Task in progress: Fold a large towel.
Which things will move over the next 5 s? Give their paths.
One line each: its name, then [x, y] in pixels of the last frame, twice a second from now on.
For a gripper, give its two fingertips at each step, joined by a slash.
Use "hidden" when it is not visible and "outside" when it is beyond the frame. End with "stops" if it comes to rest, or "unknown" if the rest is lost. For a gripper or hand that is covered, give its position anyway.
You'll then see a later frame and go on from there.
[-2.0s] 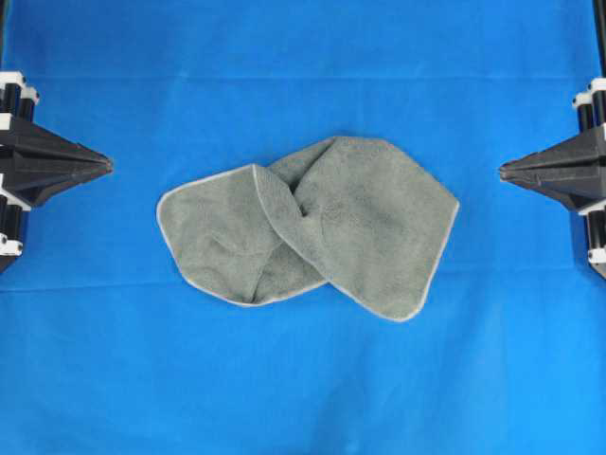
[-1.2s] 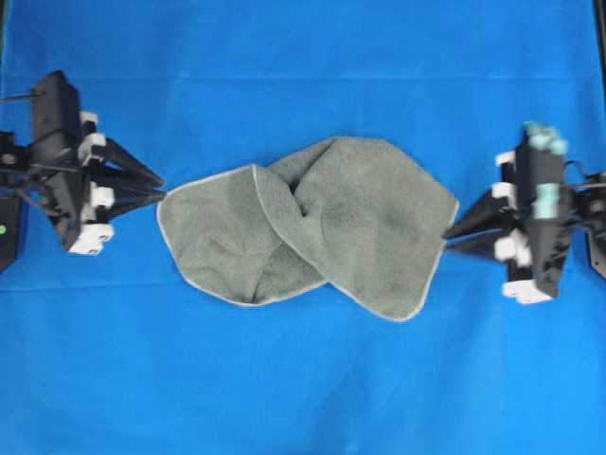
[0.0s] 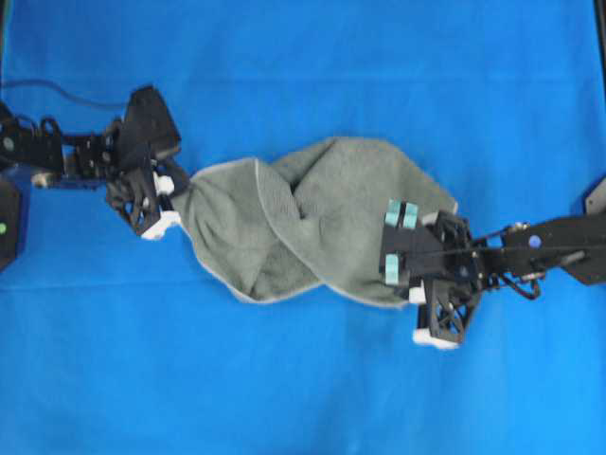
grey-green towel: [317, 224] [314, 185] [313, 127] [312, 72] [330, 29] [307, 80] [306, 180] [291, 146] [309, 119] [311, 159] [307, 174]
robot's left gripper: [185, 189]/[188, 195] [178, 154]/[180, 163] [140, 104]/[141, 115] outside outside outside outside outside outside [126, 77]/[131, 85] [141, 189]/[144, 196]
robot's right gripper: [395, 305]/[396, 288] [410, 271]/[410, 250] [463, 144]/[465, 119] outside outside outside outside [545, 5]/outside outside [499, 88]/[511, 75] [468, 207]/[477, 195]

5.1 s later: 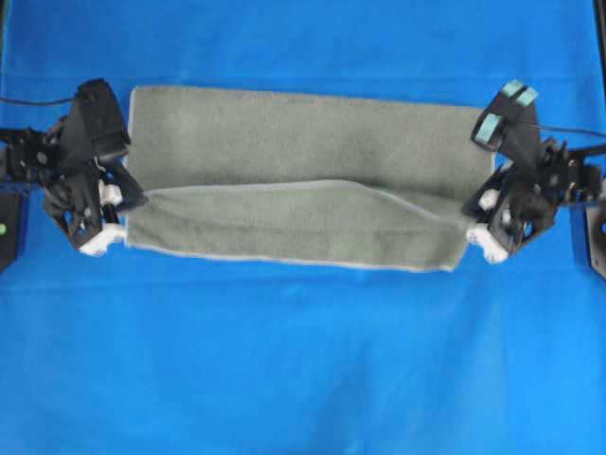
grey-green towel: [306, 177] [306, 177] [306, 177] [306, 177] [306, 177] [308, 168] [319, 147] [341, 131] [344, 139] [343, 152] [492, 177]
robot's left gripper: [146, 196]/[148, 204] [143, 189]/[154, 237] [132, 109]/[149, 158] [164, 70]/[180, 117] [165, 71]/[175, 107] [161, 87]/[163, 94] [148, 75]/[149, 84] [165, 157]/[165, 166] [248, 251]/[245, 263] [334, 297]/[331, 309] [519, 371]/[517, 383]
robot's right gripper: [460, 216]/[469, 204] [446, 259]/[461, 227] [450, 196]/[476, 149] [468, 133]/[503, 93] [464, 130]/[491, 97] [479, 111]/[490, 98] [507, 95]/[518, 78] [519, 7]/outside outside outside outside

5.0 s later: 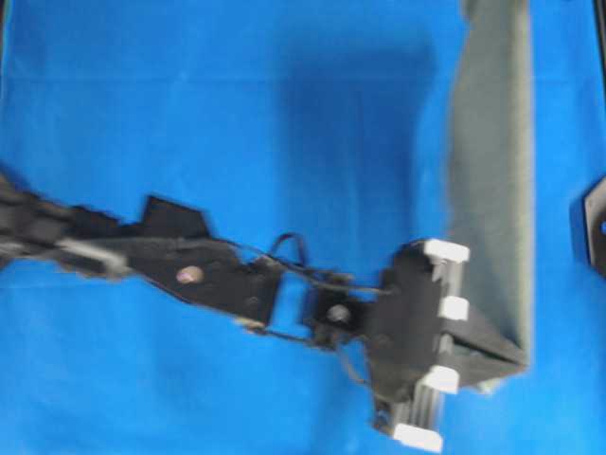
grey-green towel: [492, 177] [481, 199] [385, 207] [349, 210] [337, 212] [326, 213] [326, 213] [326, 213] [332, 190] [337, 170] [336, 218]
robot's left gripper: [519, 371]/[517, 383] [493, 378]/[492, 389] [298, 375]/[297, 384] [286, 362]/[285, 372] [249, 320]/[243, 390] [238, 173]/[244, 238] [236, 44]/[264, 92] [246, 25]/[273, 60] [260, 40]/[264, 46] outside [245, 112]/[246, 120]
robot's right gripper: outside outside outside [307, 2]/outside [313, 34]/outside [401, 69]/[431, 9] [396, 59]/[428, 14] [366, 56]/[394, 16] [376, 46]/[385, 32] outside [418, 100]/[427, 81]

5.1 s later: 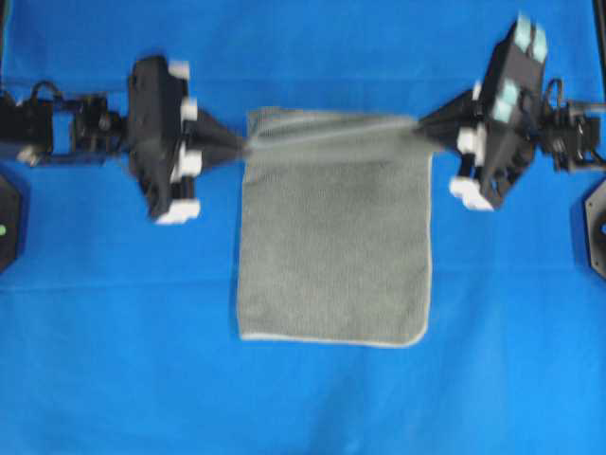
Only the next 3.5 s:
grey-green towel: [335, 227] [334, 246] [335, 250] stops
robot's left gripper: [241, 157]/[242, 165] [246, 282]/[246, 290] [248, 302]/[246, 316] [235, 290]/[223, 344] [173, 264]/[152, 329] [85, 177]/[72, 240] [72, 171]/[64, 229] [72, 171]/[64, 229]
robot's right gripper: [422, 139]/[429, 119] [410, 254]/[414, 235] [402, 293]/[405, 271] [403, 349]/[405, 288] [475, 285]/[480, 214] [538, 212]/[547, 144] [522, 204]/[537, 146] [522, 203]/[536, 147]

